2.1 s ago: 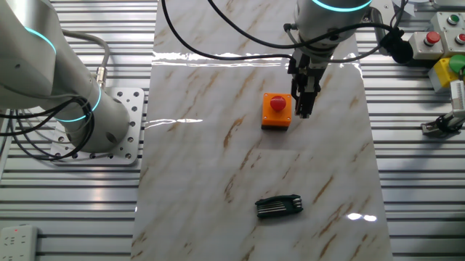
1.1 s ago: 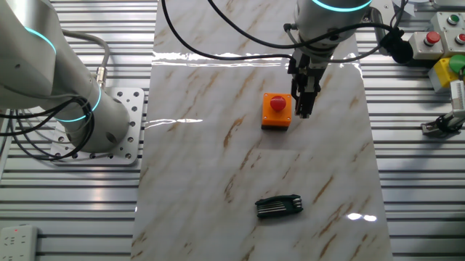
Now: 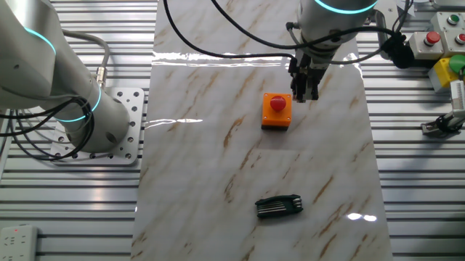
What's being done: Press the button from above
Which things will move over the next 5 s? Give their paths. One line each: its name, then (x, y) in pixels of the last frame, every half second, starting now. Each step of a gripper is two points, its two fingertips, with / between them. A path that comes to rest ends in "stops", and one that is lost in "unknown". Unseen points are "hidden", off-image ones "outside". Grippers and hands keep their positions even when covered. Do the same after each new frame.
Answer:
gripper: (296, 90)/(296, 99) (296, 94)/(296, 94) (293, 100)/(293, 100) (291, 101)/(291, 102) (290, 93)/(290, 100) (290, 92)/(289, 99) (291, 92)/(290, 99) (290, 92)/(290, 99) (291, 91)/(290, 98) (303, 72)/(303, 72) (302, 70)/(302, 70)

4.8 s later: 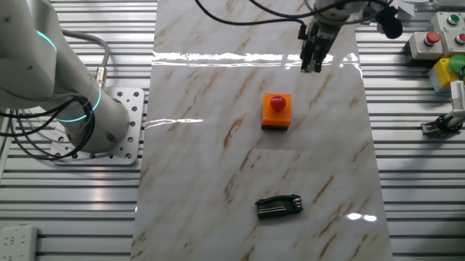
gripper: (304, 70)/(304, 70) (303, 70)/(303, 70) (294, 81)/(294, 81) (295, 82)/(295, 82) (296, 82)/(296, 82) (295, 82)/(295, 82) (295, 82)/(295, 82) (295, 82)/(295, 82) (295, 82)/(295, 82) (296, 82)/(296, 82) (288, 90)/(288, 90)

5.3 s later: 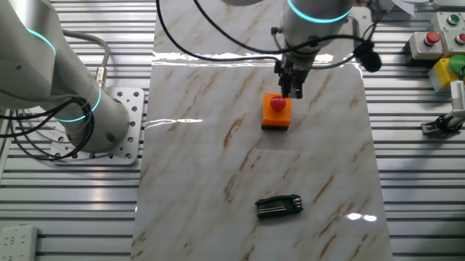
gripper: (285, 92)/(285, 92) (280, 94)/(280, 94) (278, 97)/(278, 97) (275, 101)/(275, 101) (274, 102)/(274, 102) (274, 103)/(274, 103) (275, 103)/(275, 103) (278, 101)/(278, 101) (284, 100)/(284, 100) (285, 101)/(285, 101) (285, 96)/(285, 96)

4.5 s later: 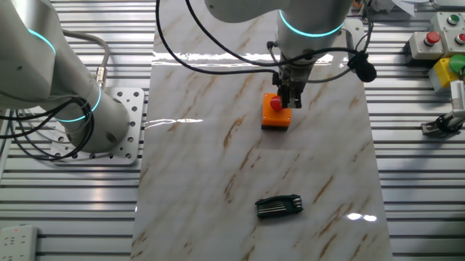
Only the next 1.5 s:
gripper: (285, 101)/(285, 101) (285, 96)/(285, 96) (285, 85)/(285, 85) (284, 76)/(284, 76)

